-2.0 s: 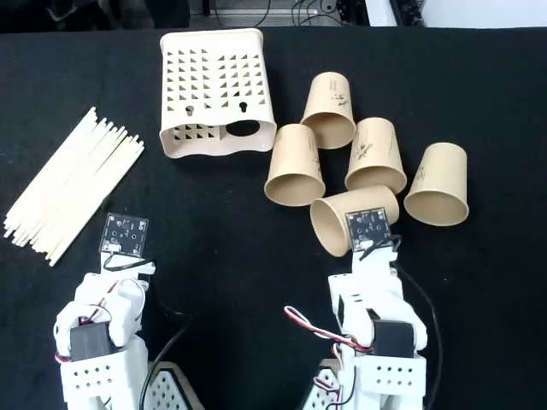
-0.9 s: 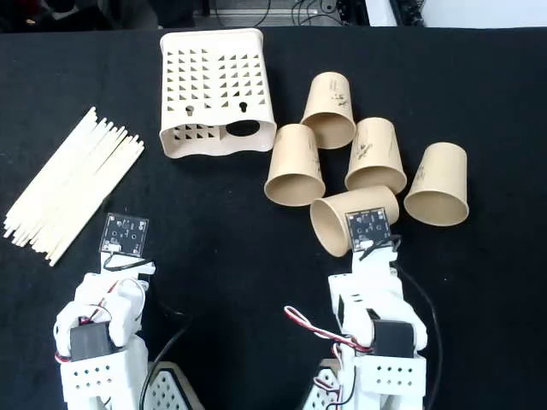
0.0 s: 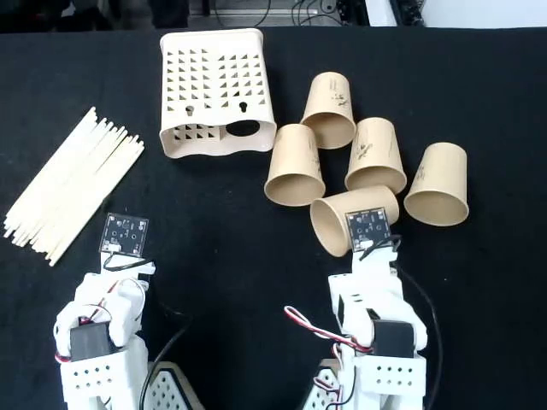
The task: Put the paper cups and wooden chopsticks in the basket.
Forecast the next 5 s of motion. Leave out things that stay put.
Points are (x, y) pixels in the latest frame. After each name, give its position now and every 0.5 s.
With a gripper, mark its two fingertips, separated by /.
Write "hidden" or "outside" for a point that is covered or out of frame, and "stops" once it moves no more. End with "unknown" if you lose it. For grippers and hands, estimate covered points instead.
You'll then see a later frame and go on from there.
beige perforated plastic basket: (217, 94) (217, 94) (217, 94) (217, 94) (217, 94) (217, 94) (212, 93) (207, 91) (208, 104) (214, 129) (219, 154)
brown paper cup: (295, 167) (295, 167) (295, 167) (295, 167) (295, 167) (295, 167) (295, 167) (295, 167) (298, 167) (305, 167) (312, 168)
left gripper: (125, 275)/(132, 276) (118, 256)/(126, 257) (117, 223)/(141, 221) (117, 189)/(161, 180) (125, 172)/(165, 166) (142, 154)/(179, 150) (149, 132)/(175, 133) (151, 122)/(166, 125) (152, 125)/(168, 127) (151, 132)/(175, 131) (151, 138)/(183, 136)

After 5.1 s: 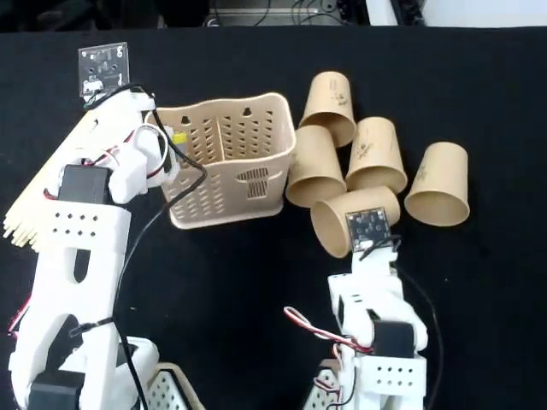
brown paper cup: (354, 220) (354, 220) (354, 220) (355, 219) (356, 218) (357, 217) (343, 201) (329, 184) (300, 162) (263, 136) (245, 125)
left gripper: (150, 139)/(185, 137) (101, 137)/(144, 133) (57, 183)/(101, 177) (57, 222)/(96, 215) (75, 237)/(108, 231) (92, 251)/(121, 247) (93, 251)/(121, 247) (94, 252)/(122, 248) (100, 250)/(127, 247) (109, 248)/(136, 246) (113, 247)/(139, 246)
right gripper: (363, 266)/(371, 266) (359, 266)/(368, 261) (359, 255)/(381, 236) (358, 243)/(387, 216) (352, 236)/(380, 206) (347, 229)/(373, 196) (351, 200)/(371, 181) (356, 172)/(368, 166) (334, 149)/(343, 147) (294, 128)/(303, 125) (272, 122)/(291, 114)

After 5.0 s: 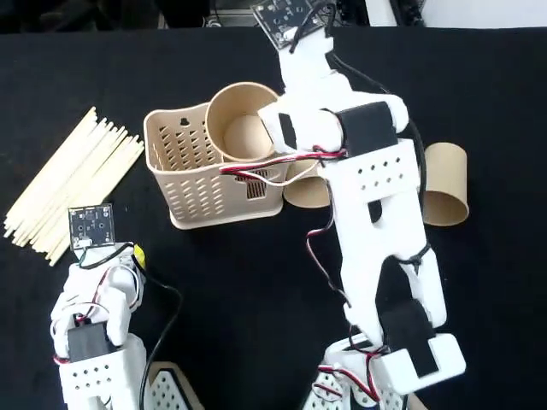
brown paper cup: (245, 125) (252, 140) stops
brown paper cup: (314, 168) (314, 168) (314, 168) (314, 168) (314, 168) (311, 167) (312, 178) (319, 195) (319, 154) (288, 126) (262, 114)
right gripper: (272, 122)/(291, 114) (315, 113)/(338, 96) (386, 162)/(409, 137) (349, 215)/(374, 190) (327, 194)/(355, 167) (323, 184)/(338, 170) (328, 179)/(335, 173) (345, 197)/(352, 190) (356, 162)/(365, 154) (325, 121)/(334, 114) (295, 94)/(304, 89)

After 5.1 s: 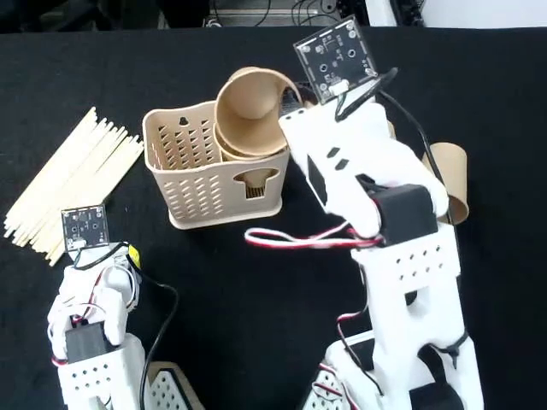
brown paper cup: (257, 112) (252, 114) (246, 117) (249, 134) stops
brown paper cup: (375, 159) (375, 159) (375, 159) (375, 159) (375, 159) (369, 158) (361, 156) (354, 146) (348, 135) (292, 141) (260, 142)
brown paper cup: (328, 111) (328, 111) (328, 111) (328, 111) (328, 111) (314, 106) (297, 100) (272, 84) (246, 65) (231, 53) (231, 53)
right gripper: (289, 89)/(298, 84) (282, 92)/(292, 87) (275, 95)/(287, 91) (303, 129)/(325, 112) (366, 173)/(392, 147) (378, 173)/(398, 155) (379, 166)/(390, 158) (381, 153)/(390, 147) (383, 138)/(393, 133) (329, 124)/(341, 118) (291, 124)/(303, 119)

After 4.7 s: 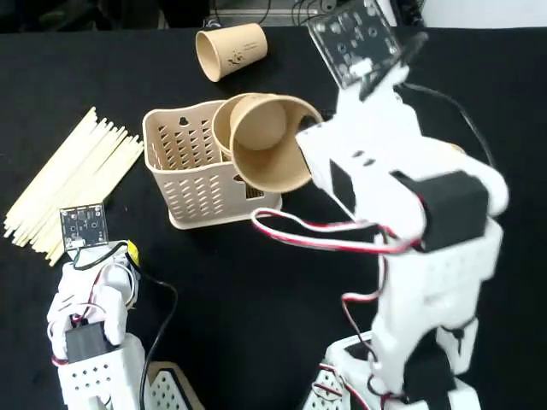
brown paper cup: (275, 142) (250, 142) (245, 138) (248, 136) (247, 134) stops
brown paper cup: (438, 185) (438, 185) (438, 185) (438, 185) (438, 185) (438, 185) (438, 185) (438, 185) (438, 185) (441, 177) (445, 164)
right gripper: (308, 119)/(321, 114) (279, 128)/(291, 122) (272, 125)/(283, 119) (276, 121)/(289, 114) (290, 122)/(307, 110) (304, 124)/(326, 107) (334, 137)/(360, 114) (429, 198)/(459, 162) (433, 202)/(455, 171) (445, 190)/(460, 169) (462, 169)/(471, 160)

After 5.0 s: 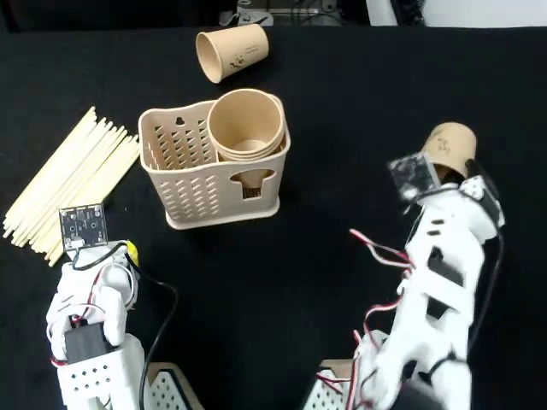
brown paper cup: (445, 164) (377, 145) (291, 122) (266, 120) (258, 121) (250, 125) stops
left gripper: (106, 243)/(132, 241) (106, 243)/(132, 241) (106, 243)/(132, 241) (106, 243)/(132, 241) (106, 243)/(132, 241) (106, 243)/(132, 241) (100, 237)/(128, 235) (91, 225)/(121, 226) (82, 214)/(115, 217) (77, 186)/(115, 198) (73, 158)/(116, 179)
right gripper: (462, 169)/(471, 160) (403, 141)/(413, 135) (322, 107)/(332, 101) (292, 99)/(303, 95) (253, 100)/(275, 91) (230, 83)/(256, 75) (260, 101)/(283, 95) (319, 146)/(339, 143) (379, 191)/(395, 190) (375, 192)/(391, 193) (371, 193)/(388, 195)

